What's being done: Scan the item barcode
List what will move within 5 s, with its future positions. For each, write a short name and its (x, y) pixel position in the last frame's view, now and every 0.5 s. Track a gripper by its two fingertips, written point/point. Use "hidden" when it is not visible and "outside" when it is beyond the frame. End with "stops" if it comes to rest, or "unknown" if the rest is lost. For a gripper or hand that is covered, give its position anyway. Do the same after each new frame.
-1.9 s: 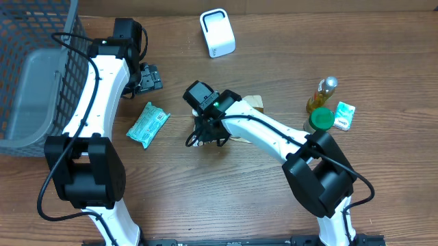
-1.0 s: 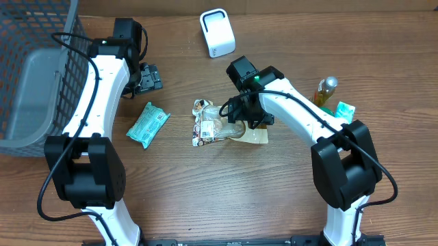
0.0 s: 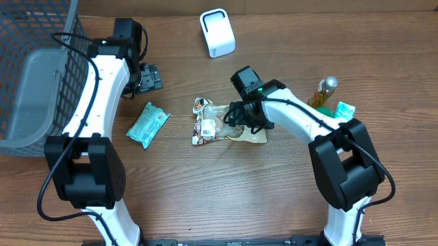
tan and clear snack pouch: (229, 122) (228, 122) (227, 122) (231, 120) (225, 119) (219, 116) (215, 82) (222, 26) (223, 1) (224, 1) (217, 11)
robot's right gripper: (236, 122)/(261, 123) (237, 123)/(257, 124) (238, 125)/(250, 126) (247, 121)/(252, 122) (243, 118)/(243, 118) (238, 119)/(238, 119) (238, 87)/(238, 87) (252, 22)/(252, 22) outside (233, 0)/(233, 0) (221, 18)/(221, 18)

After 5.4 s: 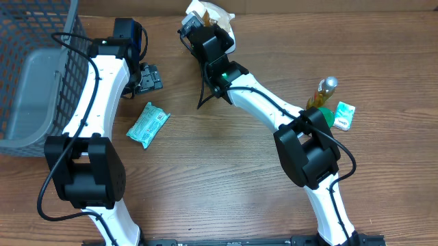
tan and clear snack pouch: (211, 18) (209, 18) (206, 19) (218, 58) (230, 97) (230, 97) (230, 97) (230, 97) (246, 113) (262, 123) (276, 130)
robot's right gripper: (214, 33)/(214, 33) (209, 38)/(209, 38) (204, 40)/(204, 40) (232, 39)/(232, 39) (253, 98)/(254, 97) (239, 77)/(258, 79) (233, 77)/(248, 82) (217, 87)/(226, 89) (232, 109)/(240, 111) (260, 128)/(271, 130) (248, 118)/(260, 121)

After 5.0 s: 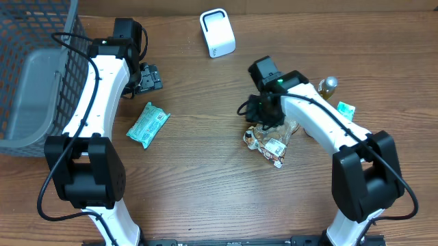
teal wipes packet: (149, 124) (149, 124) (149, 124) (149, 124) (149, 124) (149, 124) (149, 124) (149, 124) (151, 125) (158, 126) (164, 126)
robot's left gripper: (120, 96)/(153, 87) (120, 96)/(153, 87) (120, 96)/(153, 87) (120, 96)/(153, 87) (120, 96)/(153, 87) (120, 96)/(153, 87) (127, 96)/(145, 91) (137, 112)/(138, 112) (153, 118)/(153, 118) (179, 120)/(179, 120) (158, 106)/(159, 106)
robot's right gripper: (248, 118)/(260, 121) (199, 117)/(215, 115) (182, 116)/(210, 112) stops

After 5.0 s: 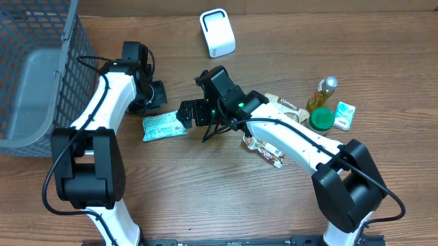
teal wipes packet: (164, 126) (167, 131) (169, 136) (170, 140) (171, 144) (172, 144) (175, 143) stops
robot's left gripper: (158, 106)/(159, 106) (162, 118)/(162, 118) (169, 121)/(169, 121) (174, 134)/(175, 134) (166, 150)/(166, 150) (156, 150)/(158, 149) (158, 154)/(158, 154) (167, 135)/(167, 134) (147, 104)/(150, 103) (107, 103)/(139, 96) (105, 103)/(138, 96)

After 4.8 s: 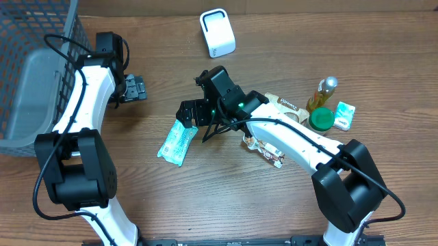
teal wipes packet: (177, 143) (177, 143) (177, 143) (177, 143) (177, 143) (176, 144) (177, 142) (181, 136) (187, 135) (186, 135) (184, 132)
robot's right gripper: (182, 117)/(210, 112) (182, 117)/(210, 112) (182, 117)/(210, 112) (182, 116)/(210, 112) (182, 120)/(202, 118) (181, 131)/(198, 129) (185, 132)/(197, 130) (211, 125)/(219, 126) (205, 111)/(212, 111) (193, 139)/(193, 139) (196, 143)/(198, 143)

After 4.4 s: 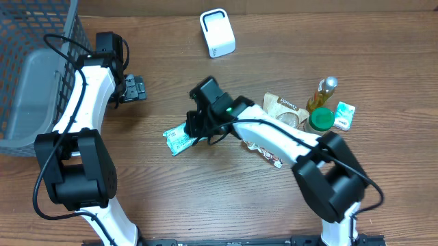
teal wipes packet: (187, 135) (184, 133) (182, 131) (183, 131) (183, 131) (183, 131) (183, 131) (183, 131) hidden (185, 127) (195, 120)
robot's right gripper: (190, 131)/(191, 131) (198, 147)/(200, 147) (190, 126)/(192, 126) (196, 130)/(197, 130) (182, 111)/(184, 111) (186, 121)/(191, 121) (187, 117)/(195, 117) (174, 132)/(179, 131) (164, 137)/(167, 136) (173, 139)/(175, 138) (186, 128)/(188, 128)

